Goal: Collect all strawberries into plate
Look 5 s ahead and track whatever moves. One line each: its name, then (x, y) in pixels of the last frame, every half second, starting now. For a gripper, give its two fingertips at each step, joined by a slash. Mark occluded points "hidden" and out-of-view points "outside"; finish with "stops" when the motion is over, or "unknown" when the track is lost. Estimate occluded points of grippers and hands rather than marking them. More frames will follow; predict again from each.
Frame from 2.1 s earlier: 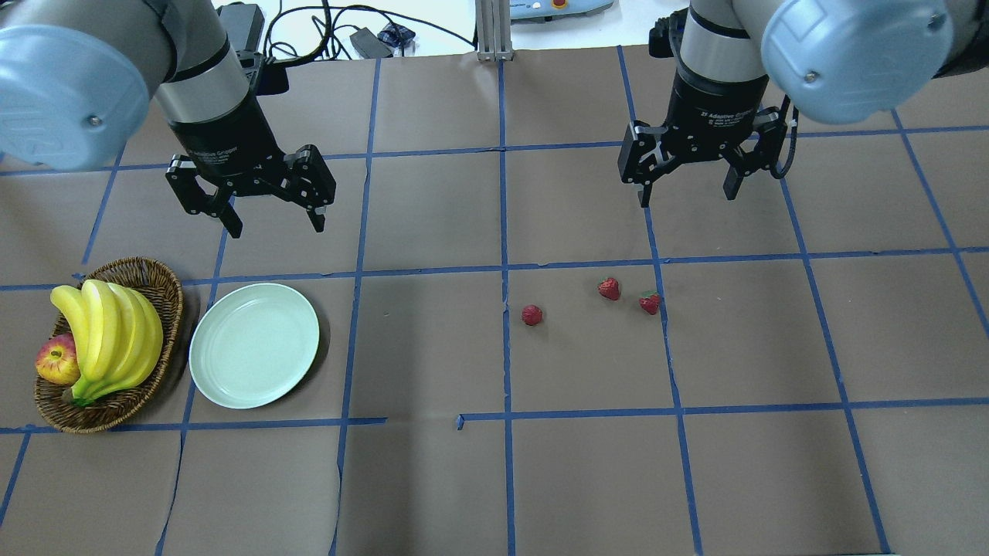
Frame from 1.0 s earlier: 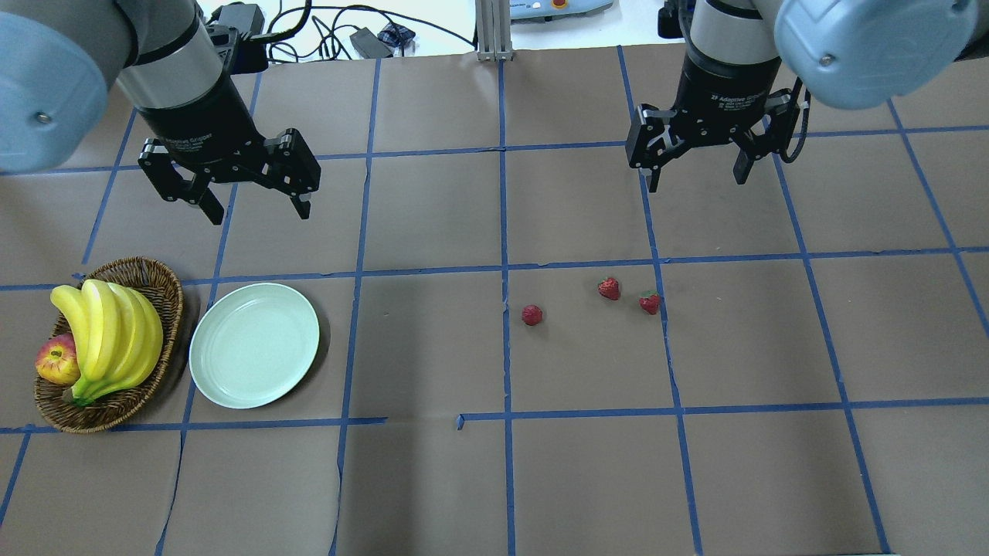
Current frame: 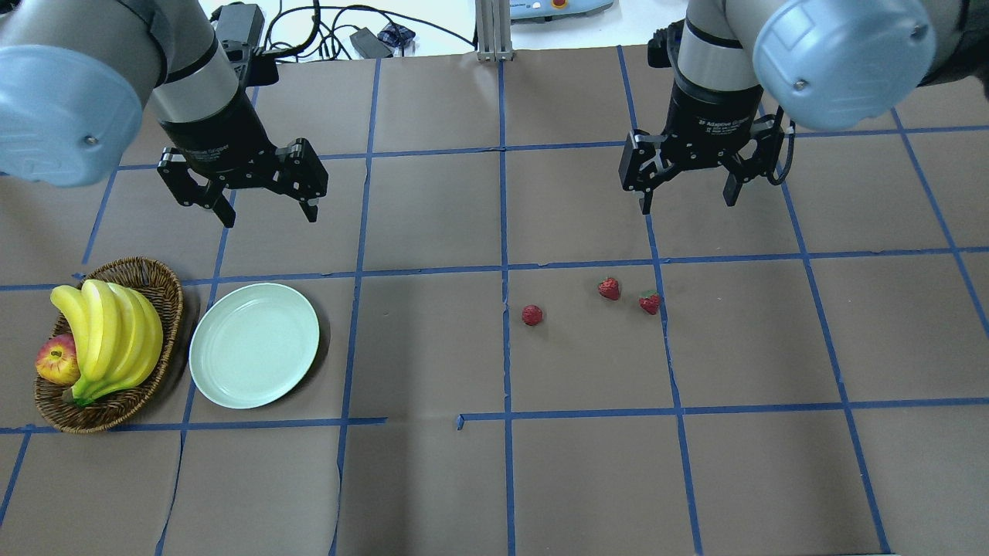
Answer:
red strawberry: (609, 289) (609, 289) (609, 289) (609, 289) (608, 289) (604, 292) (562, 281) (521, 269) (478, 271) (443, 300) (435, 308)
robot's left gripper: (236, 222)/(311, 216) (244, 233)/(317, 227) (248, 240)/(320, 234) (252, 244)/(323, 238) (253, 245)/(323, 240) (253, 248)/(323, 244) (250, 249)/(320, 245) (247, 249)/(317, 244) (237, 248)/(307, 242) stops
robot's right gripper: (647, 208)/(724, 200) (627, 235)/(694, 226) (601, 253)/(657, 240) (582, 286)/(627, 272) (581, 298)/(624, 282) (591, 299)/(616, 289) (594, 262)/(612, 255) (551, 232)/(570, 225) (462, 281)/(481, 274) (439, 310)/(457, 303) (428, 316)/(462, 303)

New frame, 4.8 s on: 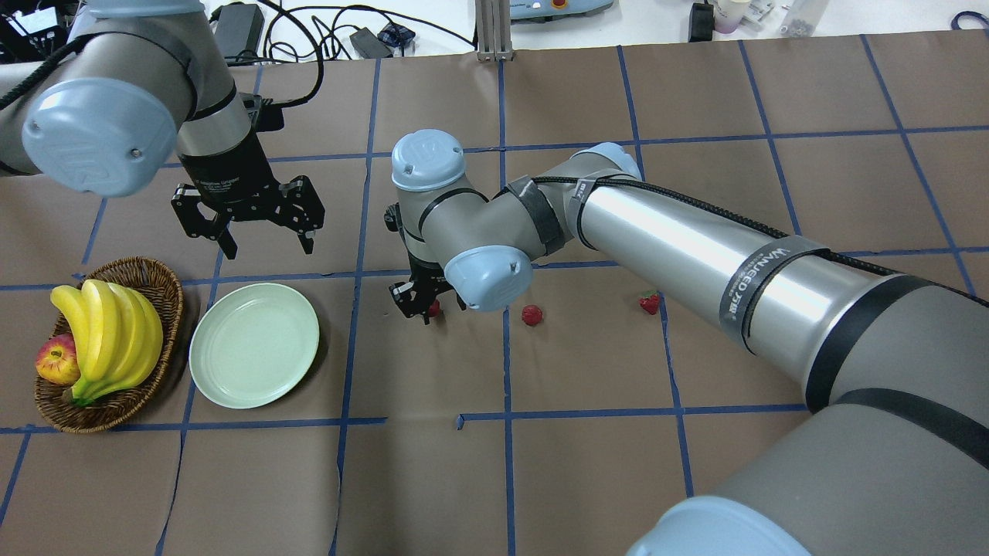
red strawberry: (532, 315) (532, 315) (532, 315) (532, 315) (532, 315) (532, 315) (523, 310) (507, 298) (493, 300) (479, 306) (465, 312)
robot's left gripper: (238, 255)/(308, 249) (238, 255)/(307, 249) (238, 257)/(308, 251) (242, 268)/(311, 262) stops
robot's right gripper: (430, 318)/(461, 306) (435, 295)/(487, 272) (491, 288)/(543, 260) (502, 326)/(552, 299) (505, 337)/(552, 311) (512, 336)/(547, 316) (521, 323)/(537, 314) (504, 304)/(520, 294) (485, 319)/(502, 311) (476, 326)/(495, 317) (479, 308)/(527, 282)

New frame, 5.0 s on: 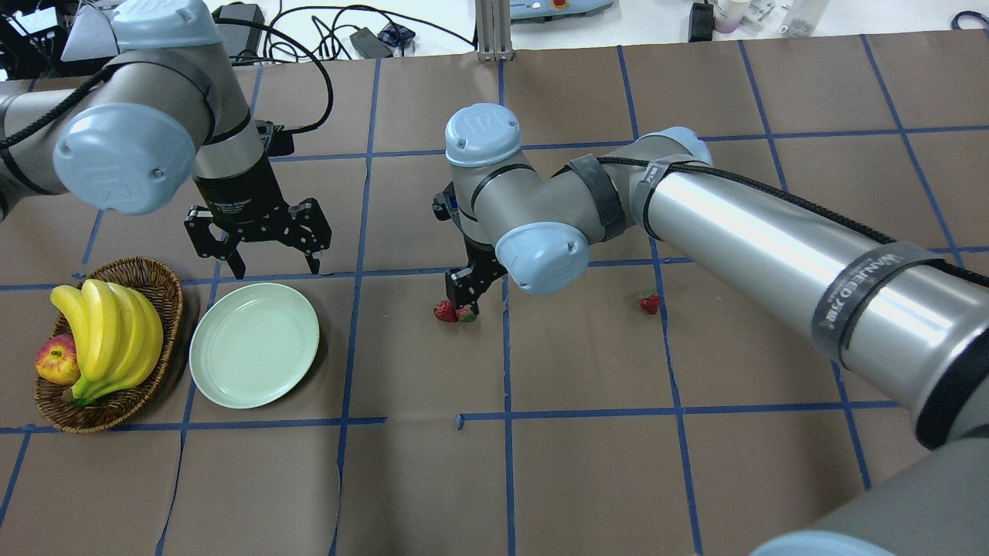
red strawberry: (649, 304) (649, 304) (649, 304) (649, 304) (649, 304) (650, 302) (621, 255) (518, 246) (442, 289) (397, 322) (399, 320)
robot's left gripper: (246, 275)/(314, 269) (245, 273)/(313, 268) (246, 273)/(314, 268) (247, 276)/(315, 270) (247, 277)/(315, 271) (247, 277)/(315, 271) (247, 276)/(314, 270) (232, 269)/(301, 262) (202, 263)/(271, 254) stops
robot's right gripper: (478, 309)/(525, 283) (567, 259)/(618, 231) (617, 280)/(667, 256) (621, 309)/(667, 285) (624, 314)/(667, 291) (642, 307)/(659, 298) (621, 253)/(639, 244) (509, 251)/(529, 244) (411, 297)/(431, 291) (391, 327)/(410, 320) (389, 335)/(418, 324)

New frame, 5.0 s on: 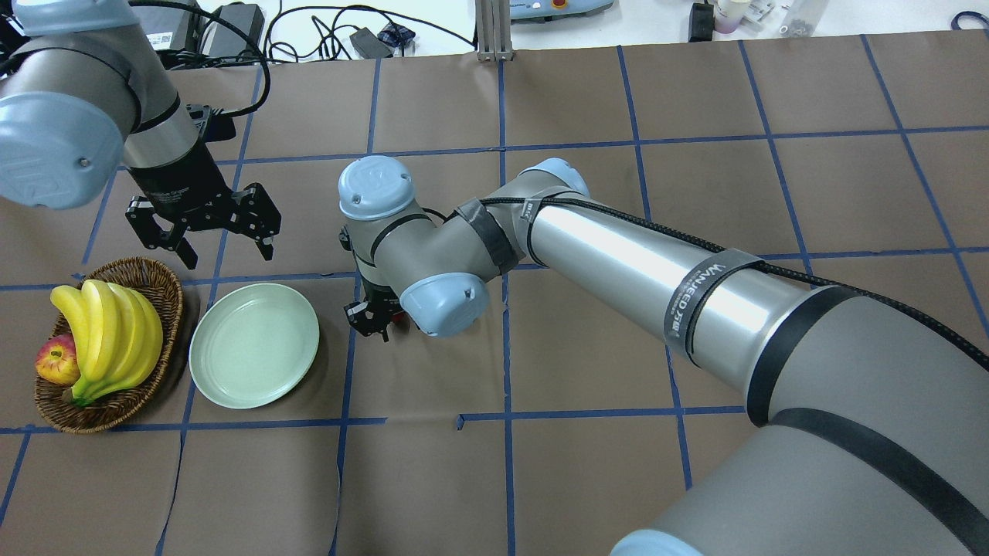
red strawberry: (399, 320) hidden hidden hidden (376, 301) (376, 301) (371, 301) (346, 297) (321, 294) (264, 317) (238, 329)
robot's left gripper: (199, 264)/(268, 255) (206, 265)/(274, 255) (235, 255)/(300, 242) (304, 251)/(362, 234) (342, 267)/(395, 251) (353, 288)/(404, 274) (357, 309)/(398, 298) (364, 302)/(383, 297) (318, 303)/(338, 300) (251, 326)/(273, 326) (222, 336)/(250, 338)
robot's right gripper: (390, 335)/(417, 325) (383, 306)/(440, 285) (484, 241)/(550, 222) (577, 204)/(646, 184) (620, 200)/(689, 180) (622, 207)/(691, 188) stops

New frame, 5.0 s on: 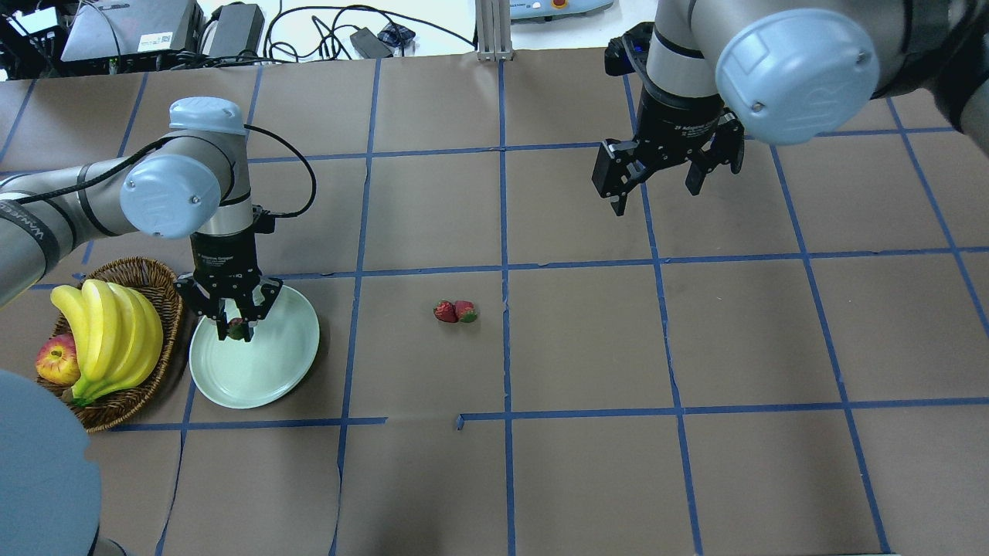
red strawberry: (445, 312) (445, 312) (445, 312) (445, 312) (445, 312) (445, 312) (443, 312) (432, 312) (374, 313) (273, 316) (254, 315)
red strawberry: (236, 329) (293, 340) (297, 348) stops
robot's left gripper: (223, 337)/(249, 338) (230, 293)/(290, 290) (305, 274)/(362, 259) (372, 286)/(423, 262) (400, 304)/(447, 281) (412, 319)/(452, 300) (417, 322)/(452, 306) (427, 318)/(444, 311) (385, 306)/(403, 301) (263, 312)/(284, 312) (225, 332)/(247, 333)

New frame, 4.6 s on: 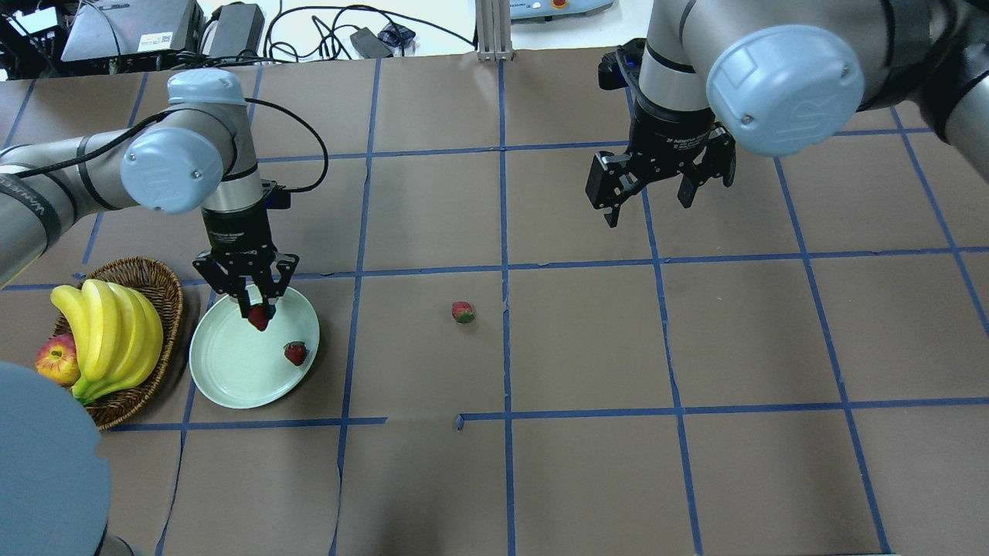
red strawberry: (258, 317) (253, 315) (248, 313) (243, 311) stops
red strawberry: (462, 312) (462, 312) (462, 312) (462, 312) (462, 312) (462, 312) (461, 312) (429, 304) (353, 304) (252, 332) (251, 324)
robot's left gripper: (250, 315)/(271, 315) (225, 333)/(248, 333) (238, 296)/(295, 292) (342, 281)/(396, 260) (416, 294)/(464, 266) (441, 310)/(482, 287) (453, 313)/(468, 305) (403, 300)/(420, 295) (300, 309)/(319, 308) (244, 333)/(261, 334) (229, 314)/(264, 317)

